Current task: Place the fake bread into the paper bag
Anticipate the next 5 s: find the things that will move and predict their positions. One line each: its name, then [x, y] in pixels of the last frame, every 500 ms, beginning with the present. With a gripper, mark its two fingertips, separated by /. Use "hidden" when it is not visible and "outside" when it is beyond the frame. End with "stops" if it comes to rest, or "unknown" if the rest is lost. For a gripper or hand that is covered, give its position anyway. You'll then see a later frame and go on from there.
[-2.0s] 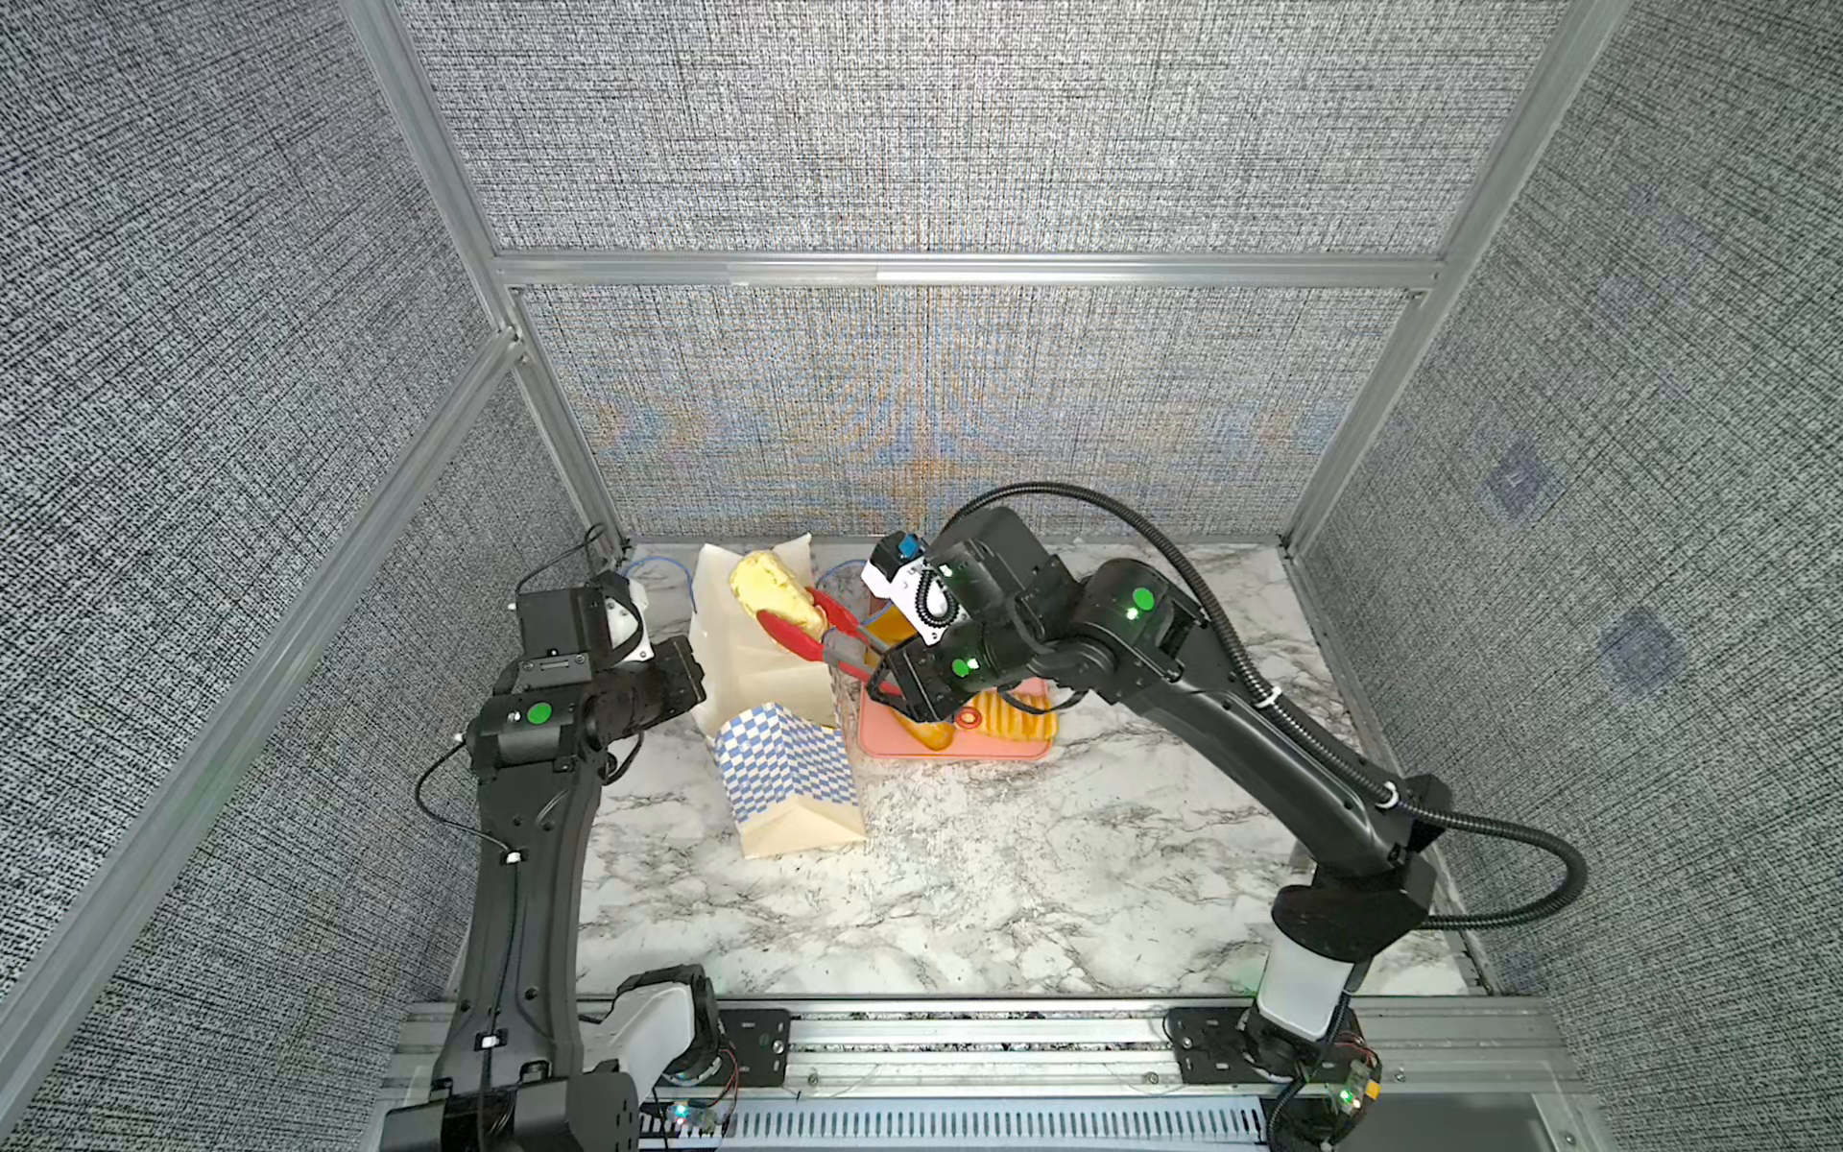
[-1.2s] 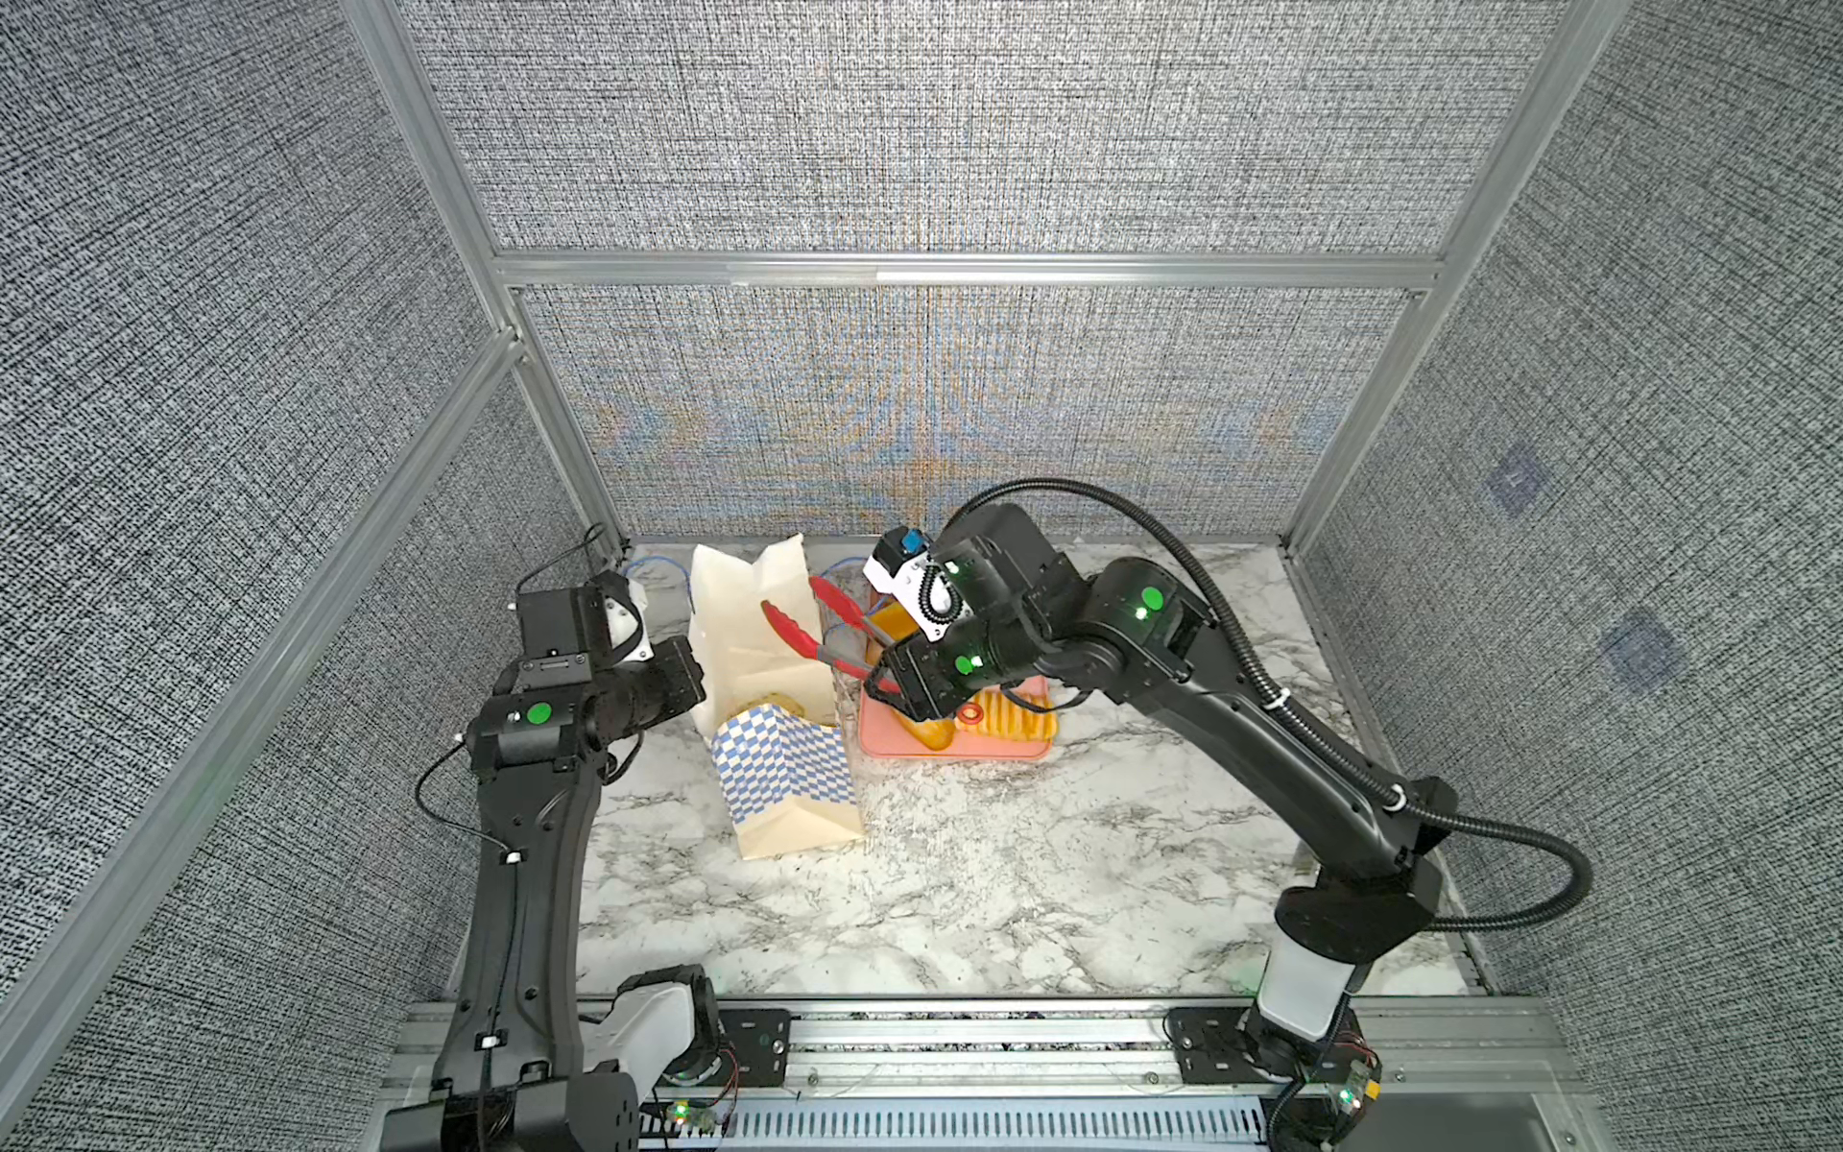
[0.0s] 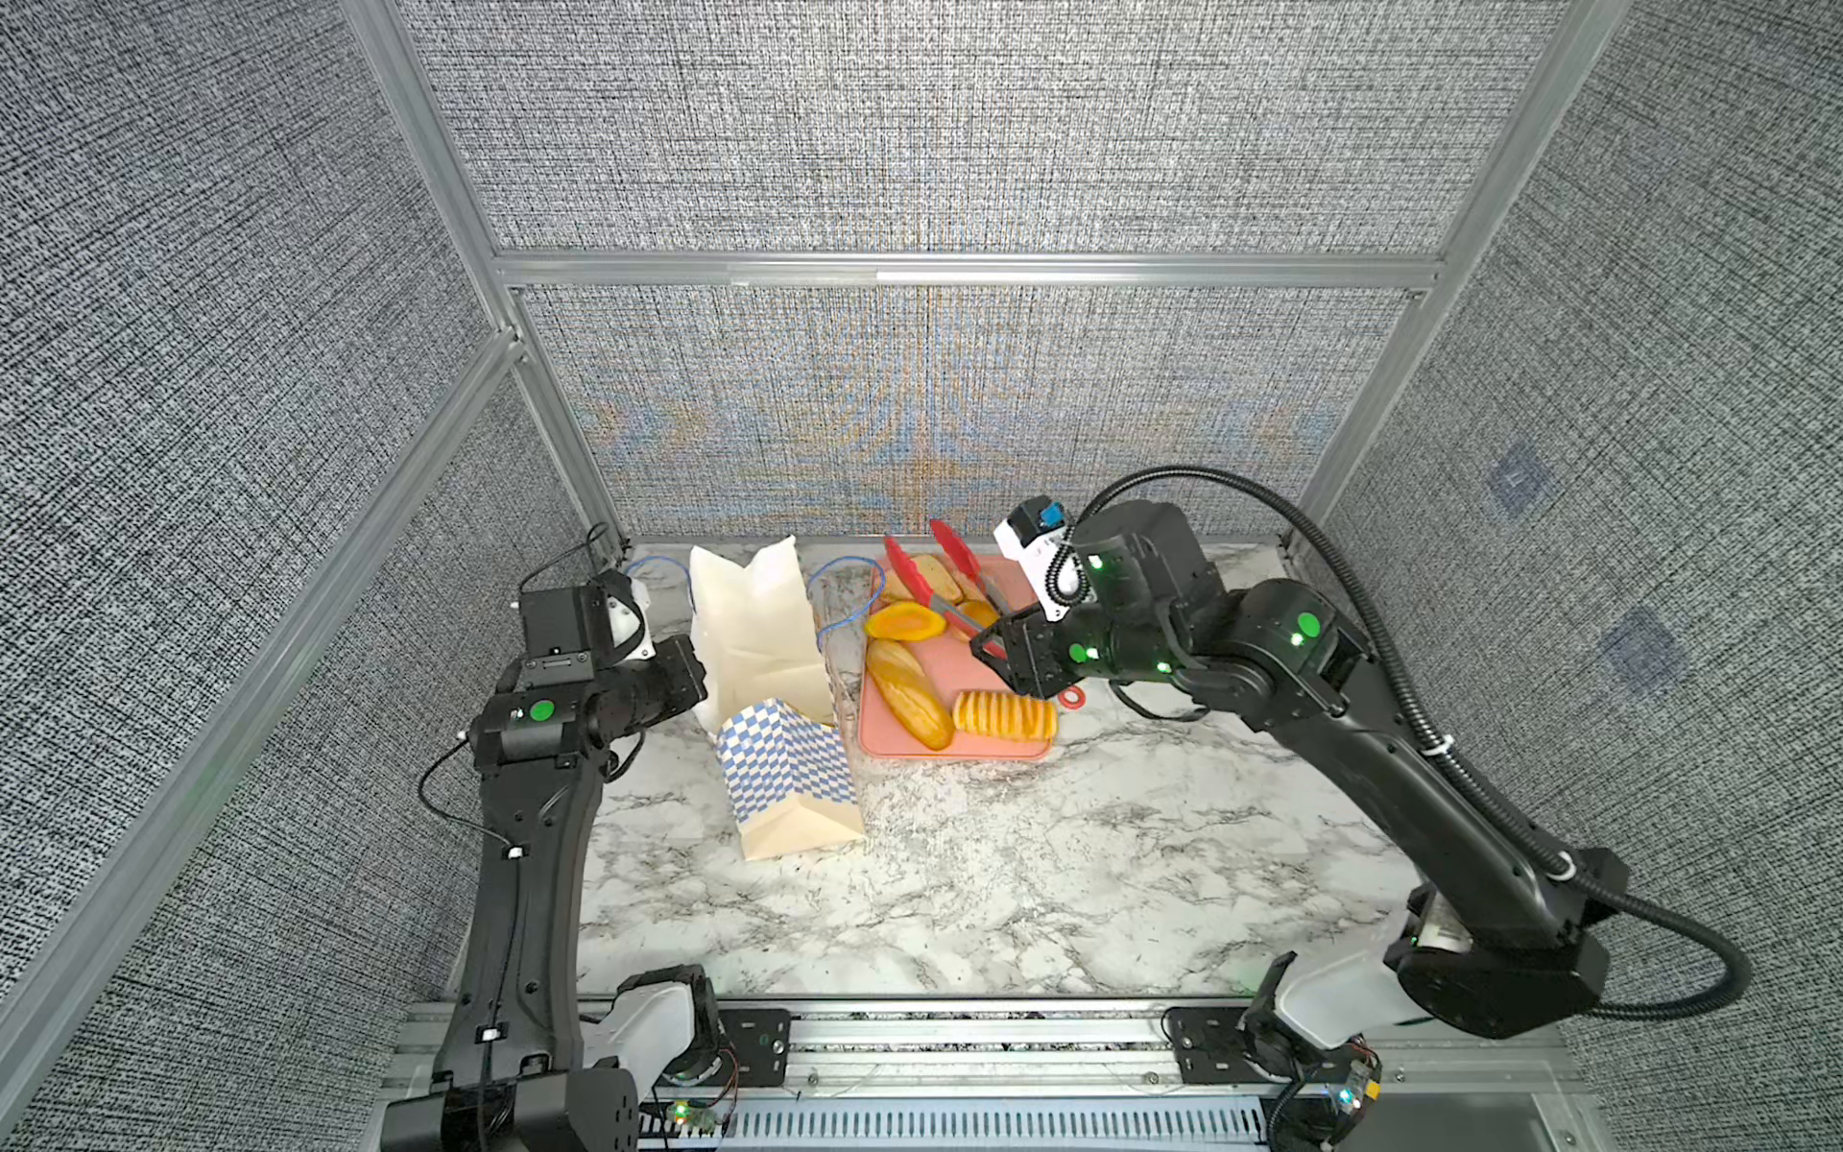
red kitchen tongs: [982, 616] [1023, 648] [1007, 669] [976, 688] [965, 697] [950, 711] [945, 717] [947, 713] [950, 709] [959, 691] [975, 661]
golden baguette: [910, 694] [910, 694] [910, 694] [910, 694] [910, 694] [910, 694] [910, 694] [907, 690] [905, 686] [910, 661] [926, 614]
robot's right gripper: [974, 645]/[1012, 627] [1027, 668]/[1064, 657] [1004, 695]/[1039, 682] [970, 716]/[1003, 700] [952, 728]/[987, 709] [944, 736]/[982, 715] [942, 741]/[979, 720] [947, 739]/[976, 722] [953, 732]/[978, 718] [959, 715]/[985, 702] [980, 682]/[1008, 671]

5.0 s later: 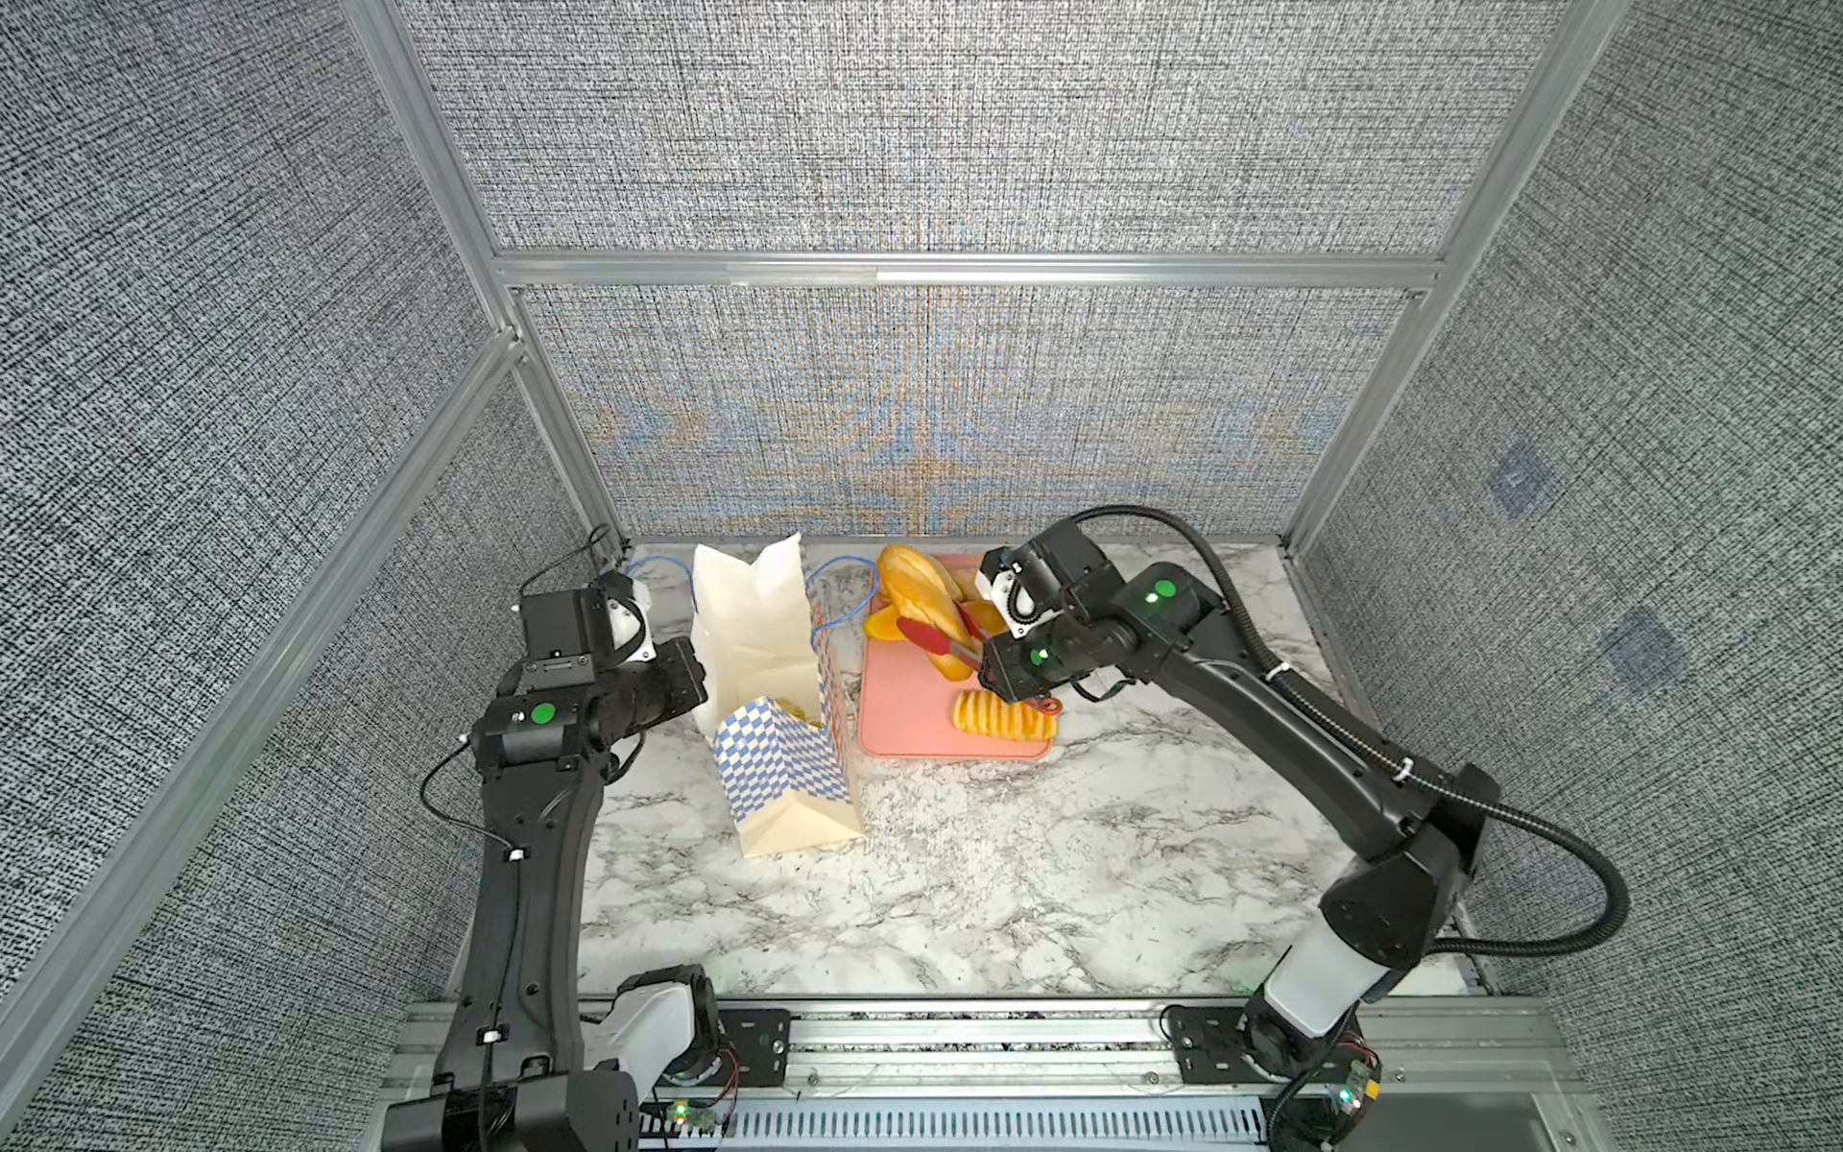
red kitchen tongs: [976, 660] [999, 632] [984, 602] [927, 603] [876, 618] [846, 636] [835, 646] [835, 658] [833, 662] [835, 652] [870, 636]
golden baguette: [927, 611] [940, 562] [914, 524] [843, 517] [790, 540] [765, 565] [755, 579] [755, 597] [757, 601] [762, 682] [781, 687]
robot's right gripper: [982, 680]/[1010, 669] [1001, 649]/[1030, 640] [987, 626]/[1015, 618] [933, 630]/[959, 618] [883, 646]/[910, 633] [855, 667]/[883, 653] [840, 675]/[871, 660] [835, 685]/[867, 669] [830, 693]/[866, 675] [831, 691]/[871, 670] [871, 665]/[913, 642]

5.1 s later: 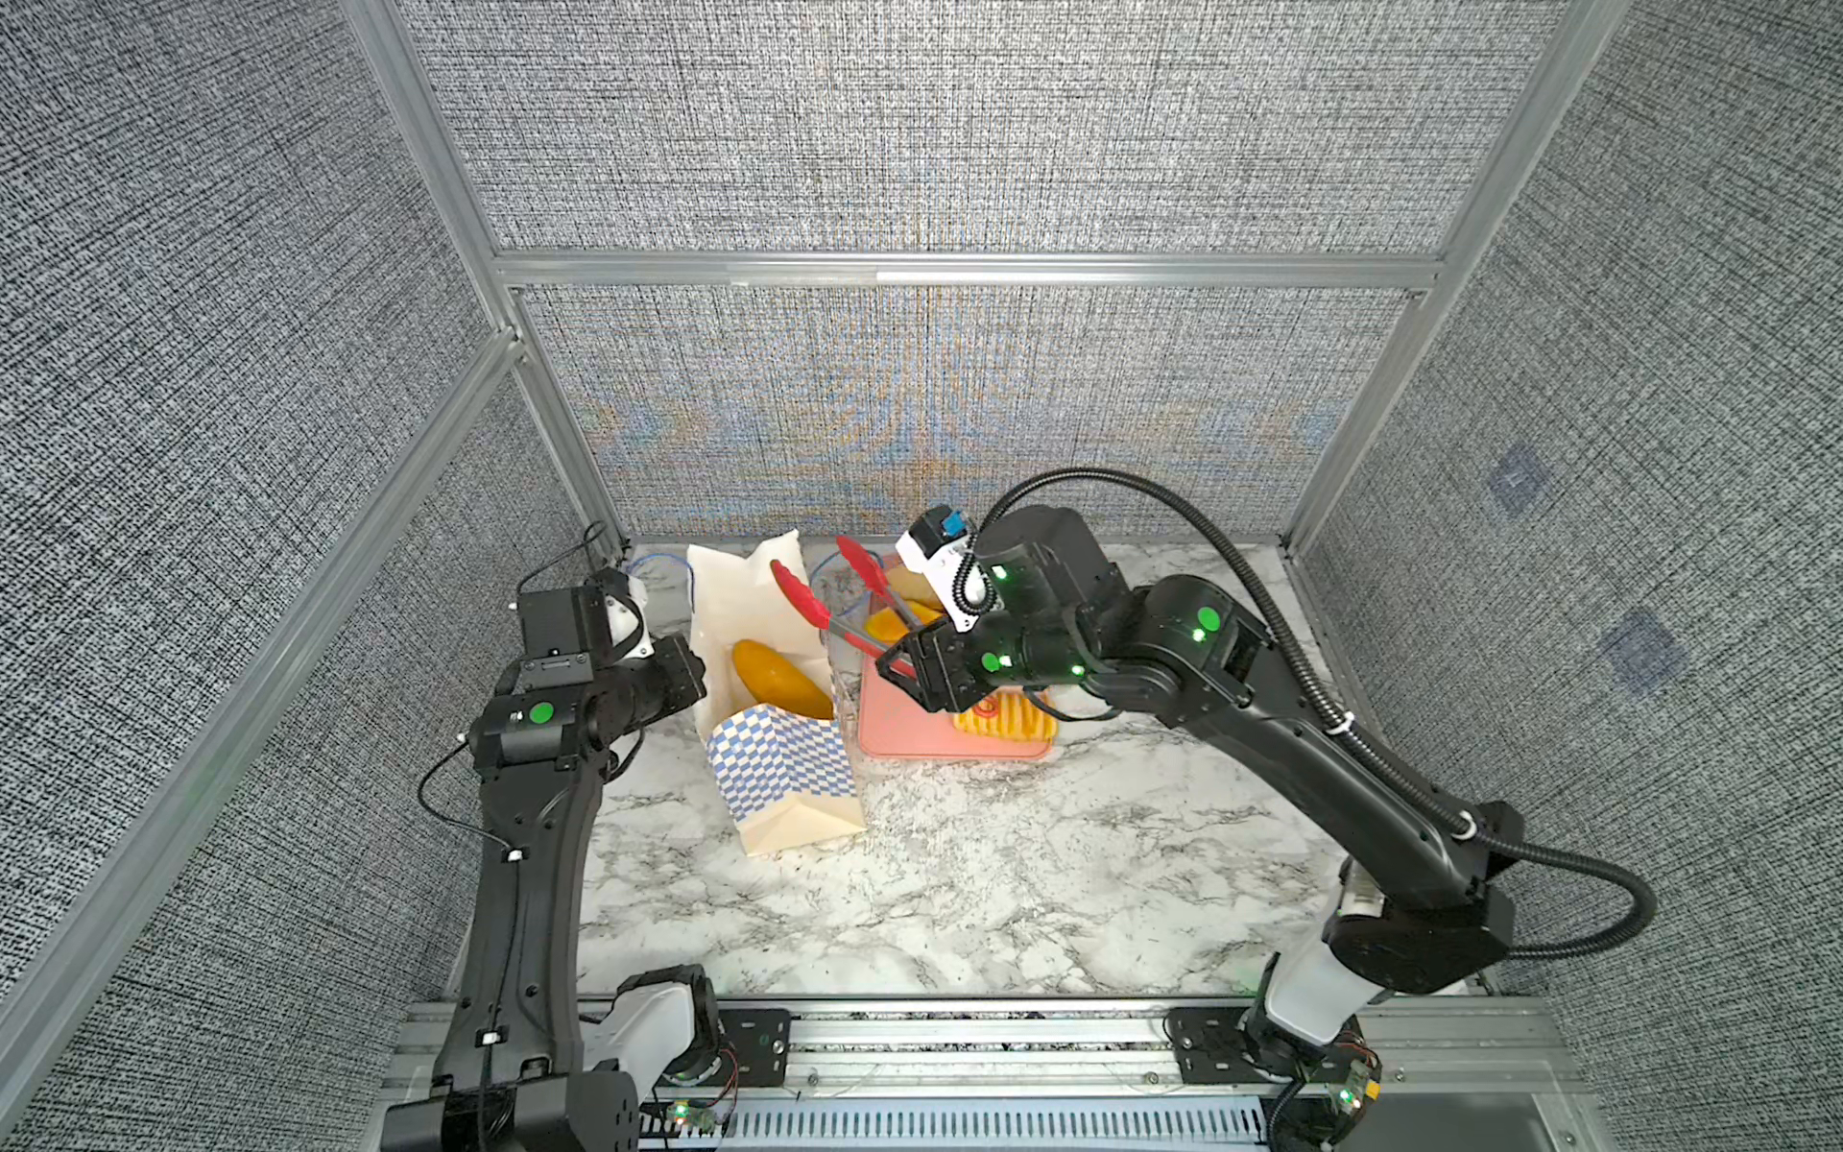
red kitchen tongs: [875, 634] [979, 625] [1037, 660] [1033, 673] [1014, 669] [1002, 659] [995, 649] [995, 645] [998, 644] [1001, 640] [1014, 621]
round orange bun: hidden [976, 622] [976, 622] [976, 622] [976, 622] [976, 622] [976, 622] [976, 622] [978, 619] [981, 612] [984, 583]
robot's right gripper: [881, 663]/[923, 640] [974, 655]/[1017, 638] [1037, 687]/[1078, 683] [1024, 690]/[1062, 691] [1005, 686]/[1046, 687] [995, 676]/[1038, 678] [986, 666]/[1028, 668] [990, 664]/[1029, 667] [992, 660]/[1025, 663] [1002, 661]/[1033, 664] [1012, 640]/[1045, 642]

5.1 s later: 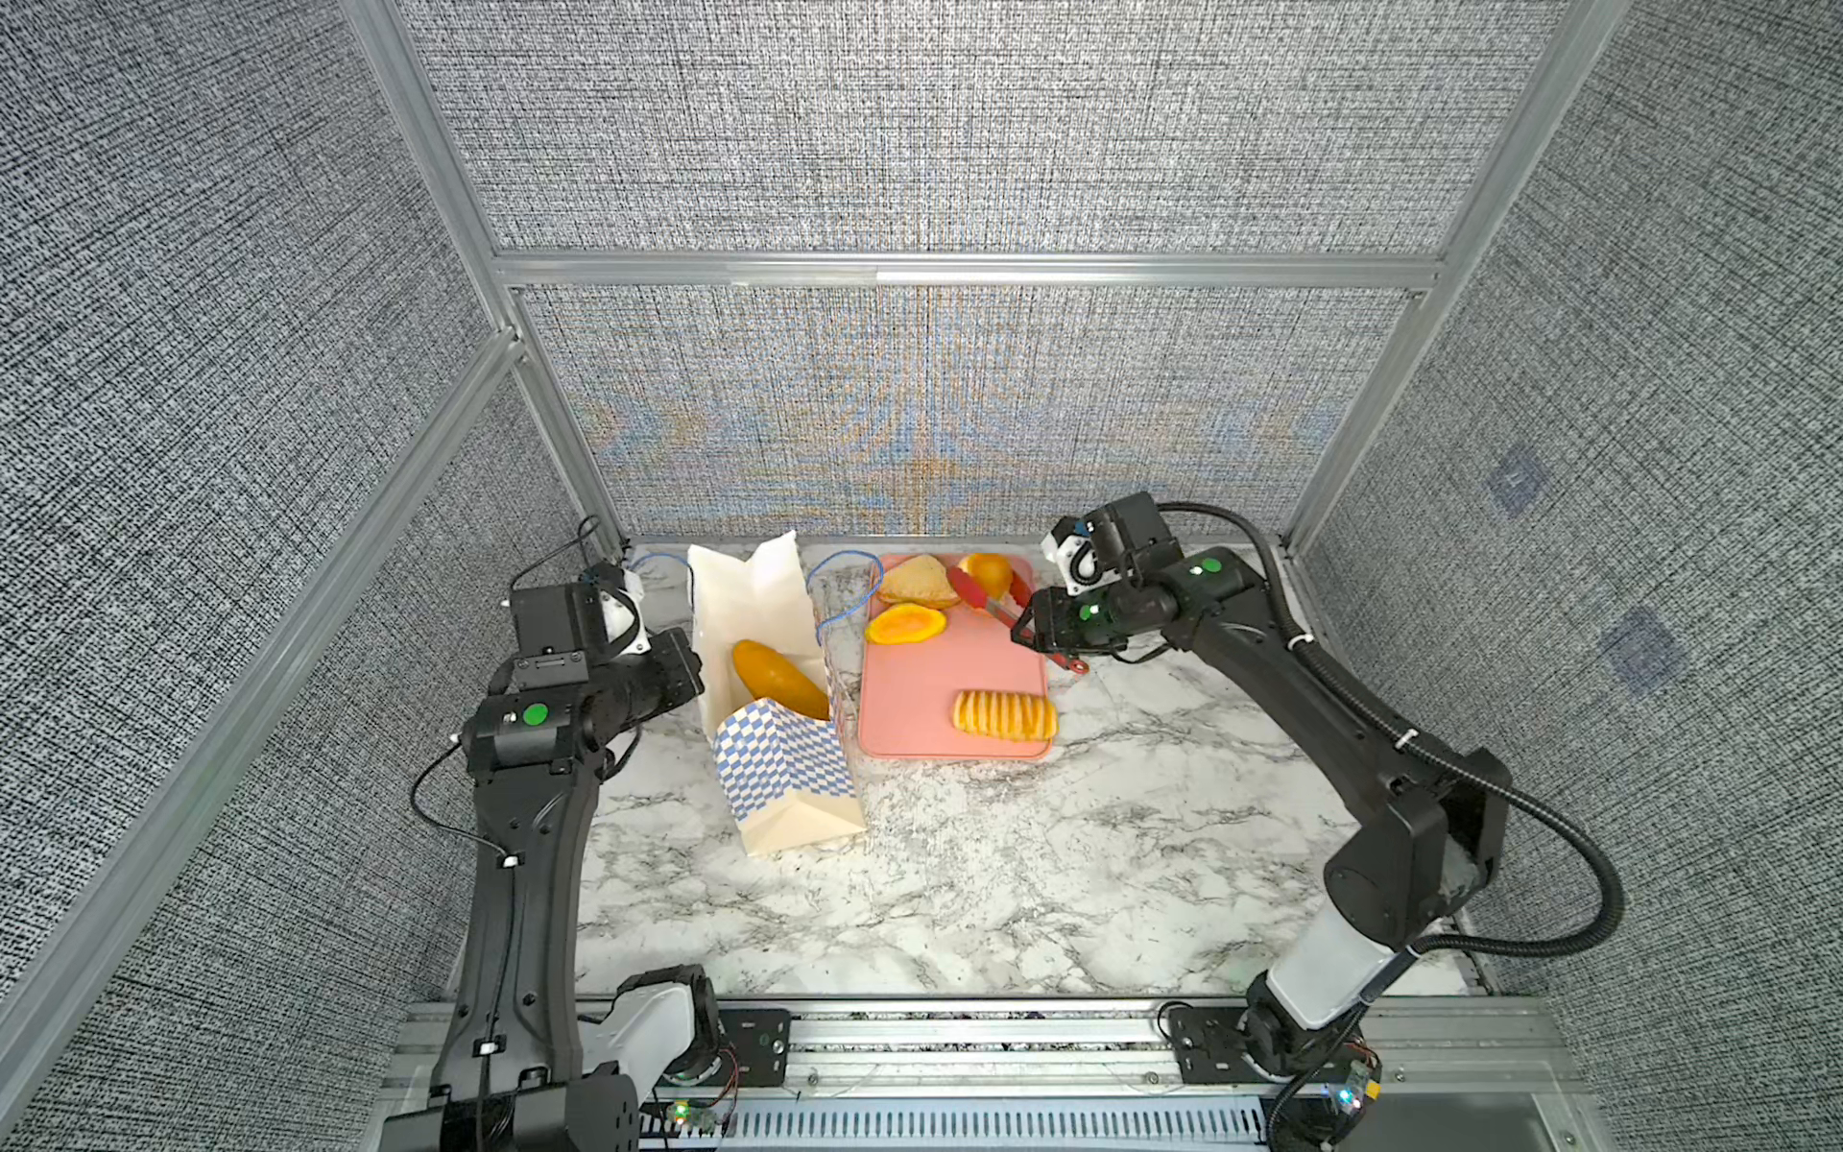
red kitchen tongs: [1017, 616] [989, 597] [958, 588] [909, 621] [859, 653] [847, 664] [850, 656] [880, 634] [970, 600] [1023, 593] [1008, 596]
round orange bun: [985, 576] [943, 538] [900, 515] [847, 554] [794, 594] [780, 611] hidden hidden hidden hidden hidden
robot's right gripper: [1013, 636]/[1046, 638] [994, 605]/[1030, 600] [957, 611]/[994, 596] [897, 641]/[932, 617] [859, 683]/[894, 655] [853, 696]/[892, 664] [850, 696]/[892, 661] [875, 676]/[918, 640] [976, 626]/[1022, 604] [1016, 612]/[1051, 616] [998, 611]/[1025, 627]

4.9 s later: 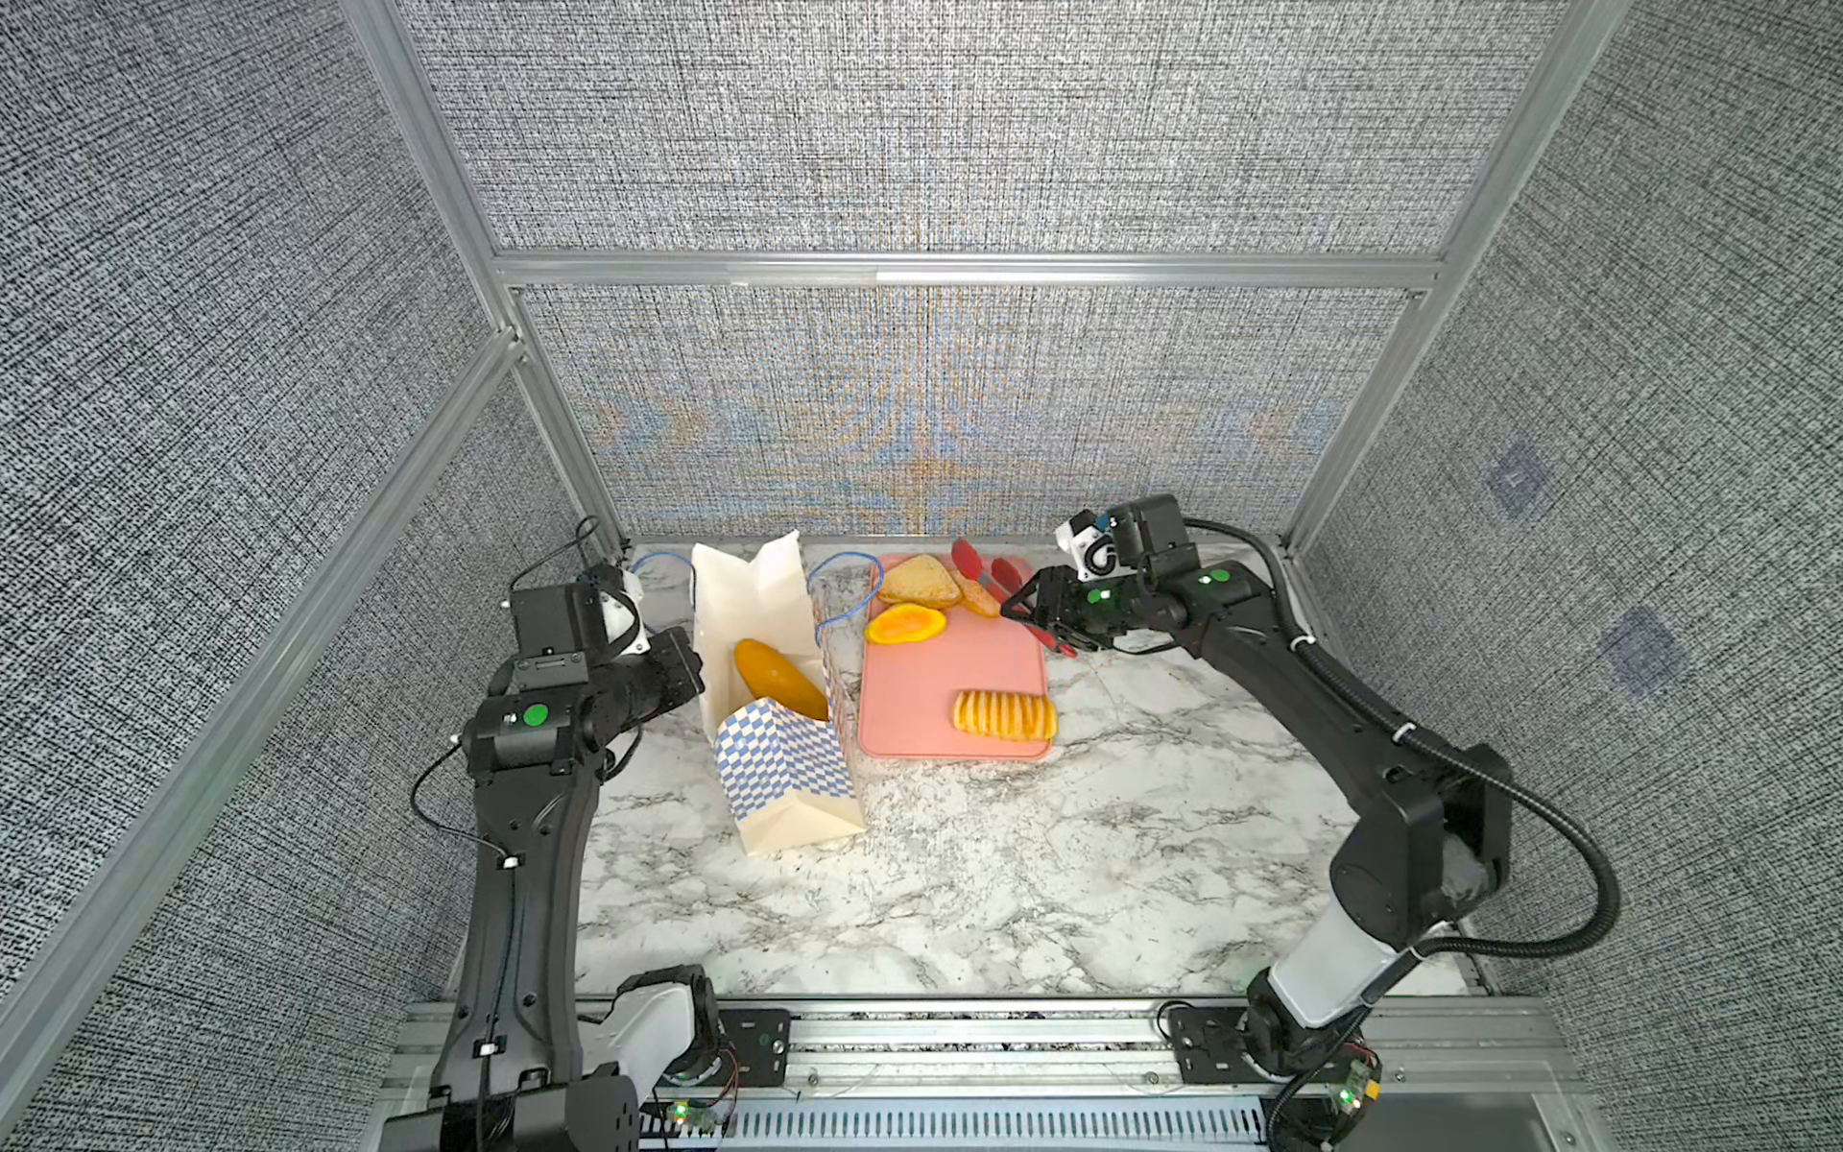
red kitchen tongs: [1014, 593] [993, 604] [986, 613] [982, 616] [977, 616] [973, 616] [980, 613] [997, 603] [1021, 600] [1038, 591] [1043, 581]
triangular toast: [919, 582] [919, 582] [919, 582] [919, 582] [919, 582] [919, 582] [923, 576] [934, 561] [952, 545] [966, 525] [961, 501]
robot's right gripper: [1002, 611]/[1030, 625] [984, 619]/[1008, 637] [977, 624]/[999, 643] [971, 628]/[990, 647] [963, 622]/[981, 641] [962, 622]/[976, 638] [971, 624]/[982, 636] [992, 617]/[1004, 626] [1018, 614]/[1031, 620] [1038, 609]/[1053, 613] [1043, 594]/[1059, 596]

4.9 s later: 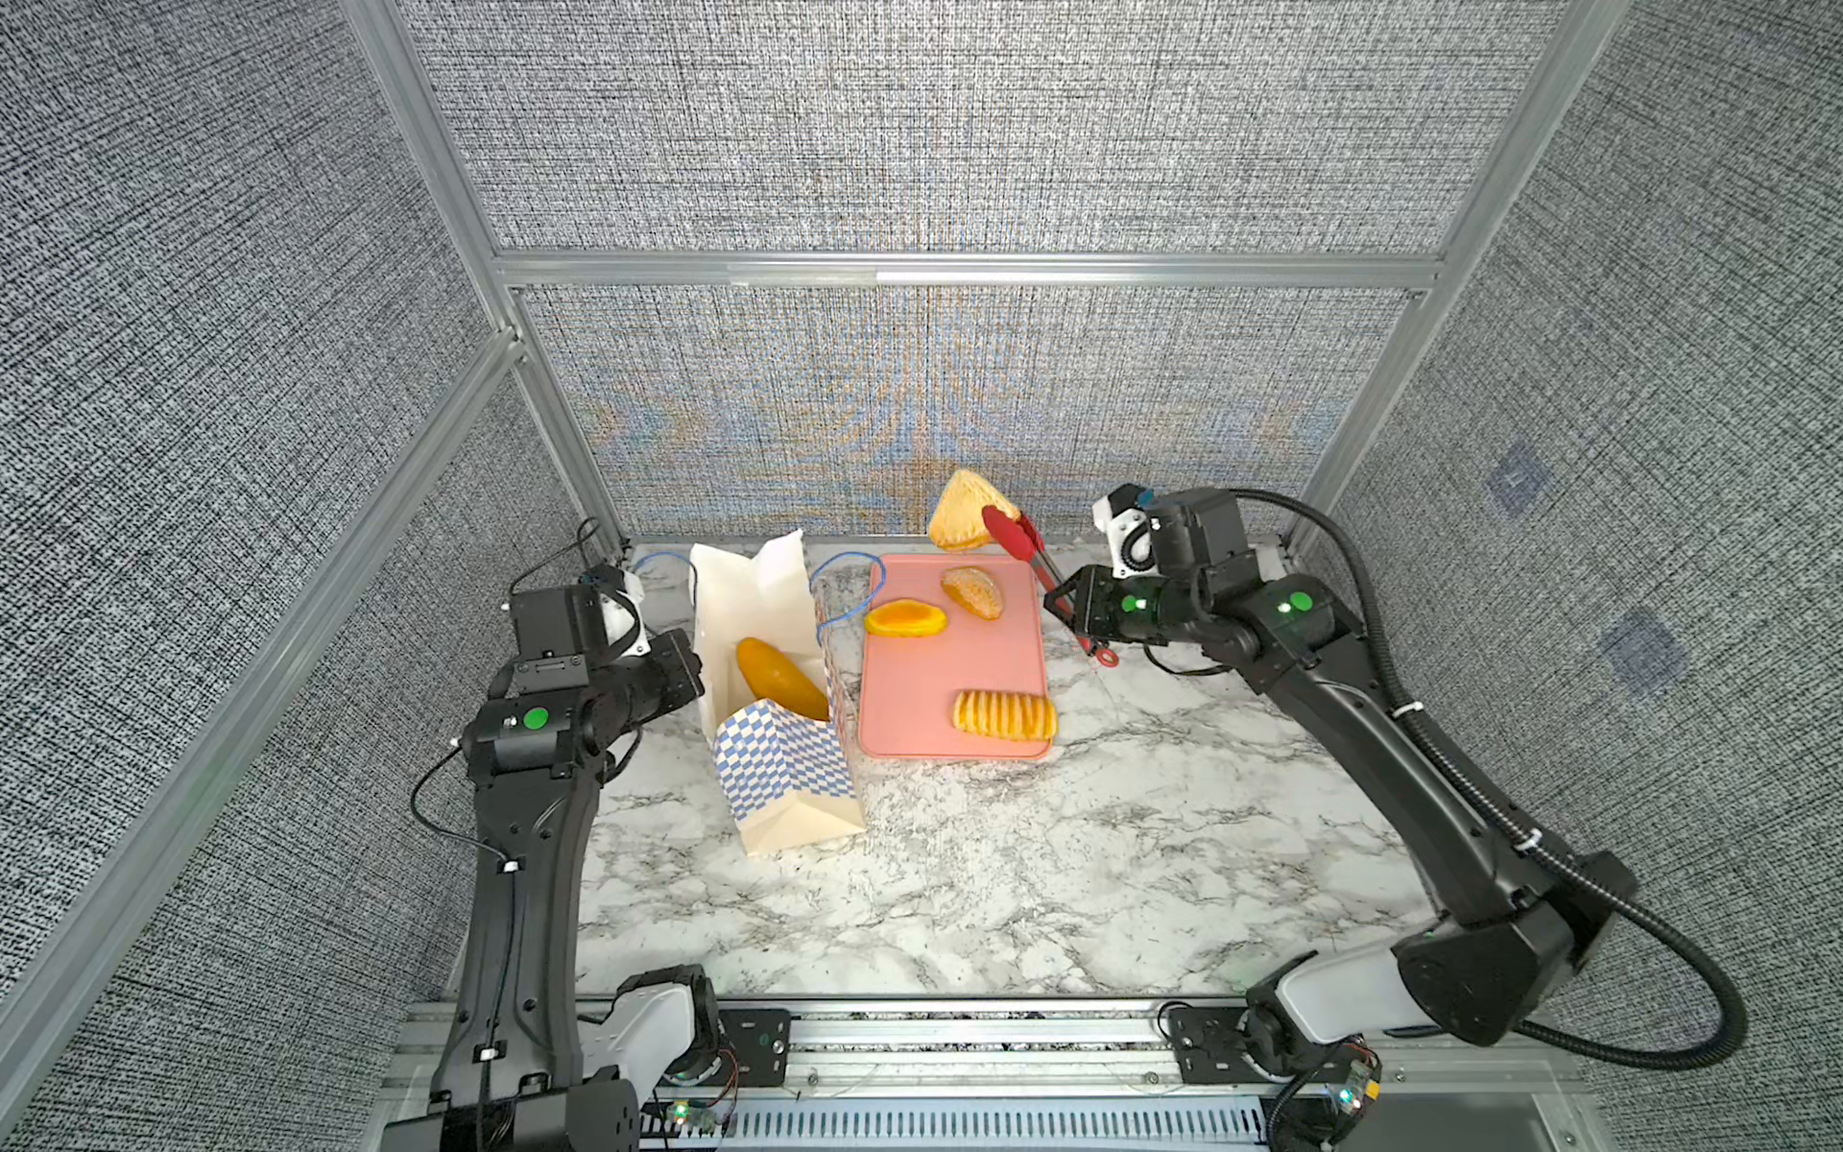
red kitchen tongs: [1048, 585] [1030, 571] [987, 576] [923, 606] [883, 640] [877, 657] [878, 666] [878, 654] [911, 620] [991, 595] [1041, 609]
triangular toast: [971, 510] [934, 478] [872, 482] [791, 529] [760, 579] [760, 607] [769, 622] hidden hidden hidden hidden
robot's right gripper: [1045, 600]/[1061, 603] [1033, 586]/[1049, 585] [998, 601]/[1015, 595] [929, 632]/[946, 620] [903, 658]/[920, 642] [892, 680]/[910, 661] [886, 695]/[912, 669] [882, 691]/[914, 659] [903, 657]/[938, 626] [995, 609]/[1033, 593] [1035, 632]/[1070, 626]

